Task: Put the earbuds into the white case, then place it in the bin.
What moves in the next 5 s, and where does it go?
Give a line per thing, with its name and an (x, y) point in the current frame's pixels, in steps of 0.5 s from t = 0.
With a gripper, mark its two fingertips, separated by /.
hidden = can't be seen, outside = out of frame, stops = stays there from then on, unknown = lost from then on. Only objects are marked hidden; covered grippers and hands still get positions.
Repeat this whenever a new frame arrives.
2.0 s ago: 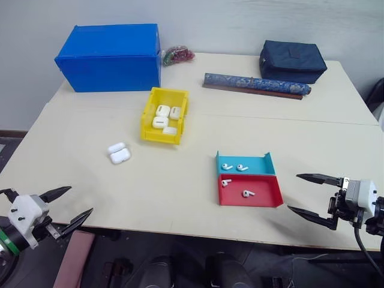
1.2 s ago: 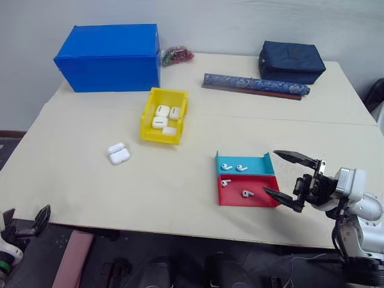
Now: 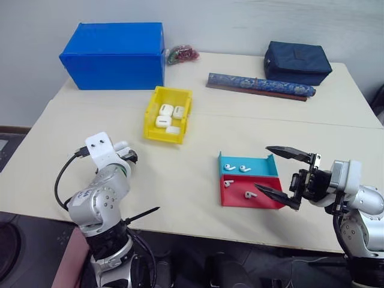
white earbud charging case: (123, 152) (124, 152) (125, 152) (121, 153) (128, 155) (160, 163) (192, 170) (197, 172) stops
left gripper: (103, 161)/(136, 157) (106, 163)/(140, 150) (107, 162)/(142, 149) (109, 161)/(133, 152) (122, 157)/(140, 157) (161, 157)/(172, 172) (199, 157)/(204, 186) (204, 158)/(209, 189) (200, 158)/(207, 189) stops
right gripper: (265, 148)/(254, 184) (269, 157)/(257, 193) (274, 160)/(260, 196) (274, 161)/(261, 197) (273, 165)/(261, 199) (270, 172)/(261, 203) (268, 179)/(261, 206) (255, 184)/(251, 203) (249, 185)/(246, 205) (247, 189)/(246, 196) (244, 190)/(244, 196)

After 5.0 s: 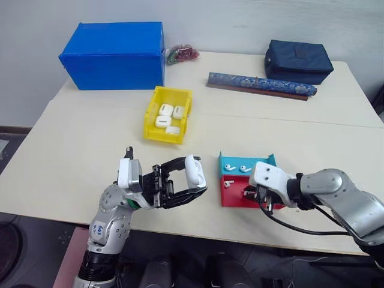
white earbud charging case: (195, 172) (208, 148) (215, 139) (218, 135) (219, 138) (207, 151) (194, 164) (192, 164) stops
white earbud: (249, 193) (263, 125) (242, 122) (231, 126) (224, 132) (210, 145) (197, 158) (194, 158) stops
left gripper: (200, 158)/(207, 188) (217, 133)/(222, 167) (225, 125)/(230, 159) (229, 121)/(233, 156) (230, 124)/(234, 159) (215, 138)/(220, 169) (200, 151)/(206, 179) (197, 152)/(203, 179) stops
right gripper: (244, 190)/(244, 196) (261, 115)/(259, 123) (244, 108)/(240, 123) (237, 107)/(231, 130) (239, 107)/(231, 141) (254, 134)/(250, 161) (269, 161)/(268, 181) (249, 159)/(249, 174) (240, 160)/(242, 173) stops

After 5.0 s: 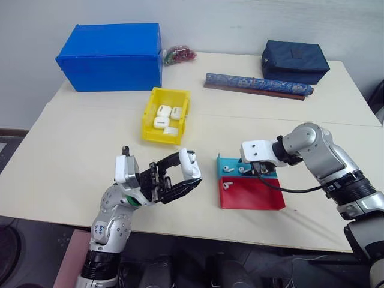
white earbud charging case: (190, 164) (190, 164) (191, 164) (203, 152) (217, 140) (221, 140) (220, 139) (217, 139) (206, 143) (215, 164) (207, 163)
white earbud: (192, 158) (193, 158) (193, 158) (206, 146) (218, 134) (223, 134) (223, 133) (218, 133) (208, 138) hidden hidden
white earbud: (244, 170) (244, 169) (245, 170) (260, 116) (229, 130) (228, 138) (228, 142) (224, 145) (212, 149) hidden hidden
left gripper: (194, 152)/(202, 178) (195, 152)/(202, 178) (196, 152)/(203, 178) (208, 139)/(215, 167) (221, 127)/(230, 156) (225, 126)/(236, 156) (225, 125)/(235, 154) (221, 125)/(232, 153) (209, 131)/(218, 157) (218, 152)/(223, 177) (210, 151)/(216, 175)
right gripper: (238, 162)/(241, 175) (239, 166)/(241, 173) (239, 167)/(242, 175) (259, 106)/(259, 113) (229, 120)/(229, 127) (228, 128)/(227, 135) (231, 132)/(230, 139) (234, 135)/(232, 140) (255, 154)/(248, 172) (235, 165)/(233, 169) (242, 164)/(237, 171)

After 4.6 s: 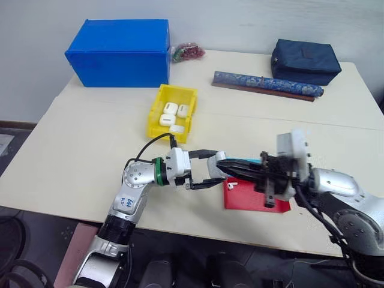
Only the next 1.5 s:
white earbud charging case: (218, 165) (204, 162) (190, 159) (171, 153)
left gripper: (221, 153)/(226, 178) (207, 150)/(213, 174) (193, 148)/(200, 170) (173, 142)/(181, 161)
right gripper: (218, 161)/(216, 165) (248, 165)/(243, 172) (278, 168)/(269, 180) (319, 167)/(299, 188)

